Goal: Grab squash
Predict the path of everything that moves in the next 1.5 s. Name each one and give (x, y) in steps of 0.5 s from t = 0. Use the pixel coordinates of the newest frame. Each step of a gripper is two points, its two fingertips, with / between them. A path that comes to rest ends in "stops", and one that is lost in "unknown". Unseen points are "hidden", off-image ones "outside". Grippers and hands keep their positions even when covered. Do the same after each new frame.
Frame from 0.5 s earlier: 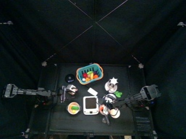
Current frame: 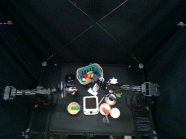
left gripper: (76, 90)/(76, 91) (76, 87)/(76, 88) stops
right gripper: (94, 92)/(91, 89) (88, 80)/(85, 77) (86, 80)/(83, 77) (83, 80)/(81, 77)

